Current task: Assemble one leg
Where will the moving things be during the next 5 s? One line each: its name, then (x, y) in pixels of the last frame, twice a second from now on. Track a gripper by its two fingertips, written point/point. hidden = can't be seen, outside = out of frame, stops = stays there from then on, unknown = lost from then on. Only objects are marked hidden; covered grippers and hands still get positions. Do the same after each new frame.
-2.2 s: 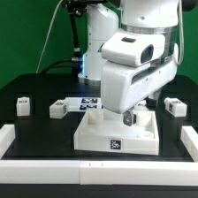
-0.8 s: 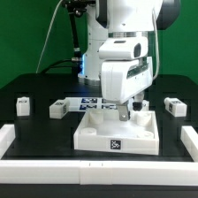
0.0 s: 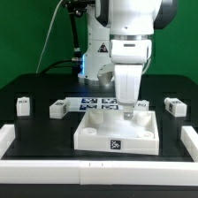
white square tabletop: (118, 131) (118, 131) (118, 131) (118, 131) (117, 131) (115, 131) (123, 135) (144, 143) (147, 145) (149, 146) (150, 146)
gripper: (128, 118)/(129, 108) (128, 118)/(129, 108) (130, 117)/(130, 107) (122, 123)/(124, 113) (123, 120)/(124, 116) (123, 118)/(124, 117) (125, 120)/(125, 119) (145, 131)/(145, 130) (145, 131)/(145, 130) (145, 132)/(145, 131) (147, 138)/(143, 126)

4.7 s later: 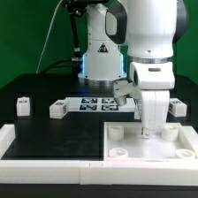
gripper: (146, 134)/(144, 129) (147, 139)/(143, 125) (148, 124)/(146, 113) (143, 115)/(149, 105) (144, 109)/(166, 104) (162, 105)/(185, 101) (157, 102)/(181, 99) (161, 97)/(183, 95) (159, 102)/(181, 100) (158, 102)/(180, 99) (161, 94)/(182, 92)

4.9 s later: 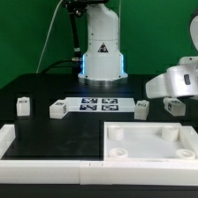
white table leg with tags: (175, 106) (175, 106) (175, 106) (170, 107) (169, 107) (169, 90) (172, 87) (172, 85) (171, 85) (175, 89) (178, 93)
gripper: (160, 97)/(182, 94) (159, 96)/(181, 94) (160, 104)/(181, 102) (161, 106)/(178, 104) (165, 106)/(174, 104) (164, 92)/(174, 91) (165, 81)/(175, 80) (165, 80)/(176, 79) (164, 81)/(176, 80) (166, 84)/(179, 83) (167, 88)/(180, 87)

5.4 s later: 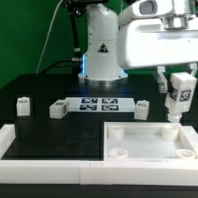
white table leg with tags: (180, 96) (193, 107) (191, 115) (188, 124) (188, 131) (187, 135) (187, 138) stops
gripper: (168, 90)/(182, 89) (186, 105)/outside (180, 108)/(195, 106) (177, 118)/(192, 116) (177, 124)/(192, 122) (176, 131)/(191, 129) (172, 132)/(196, 129) (167, 127)/outside (167, 110)/outside (171, 116)/outside (174, 124)/outside

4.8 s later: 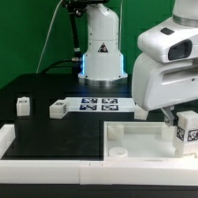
gripper: (175, 125)/outside (169, 135)/outside (179, 135)/(194, 131) (179, 135)/(196, 132) (178, 132)/(196, 137) (180, 131)/(195, 138) (175, 125)/outside (174, 130)/outside (180, 132)/outside (185, 131)/outside (180, 130)/outside

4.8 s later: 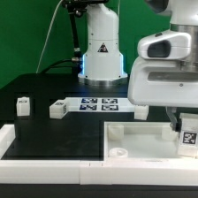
white table leg with tags: (189, 139) (187, 140) (187, 140) (187, 140) (187, 140) (188, 140) (188, 140) (186, 141) stops
gripper: (181, 131)/outside (180, 129)/(196, 135) (180, 128)/(195, 136) (170, 128)/outside (173, 132)/outside (182, 133)/outside (179, 131)/outside (177, 129)/(190, 136) (171, 128)/(196, 139) (167, 129)/outside (170, 133)/outside

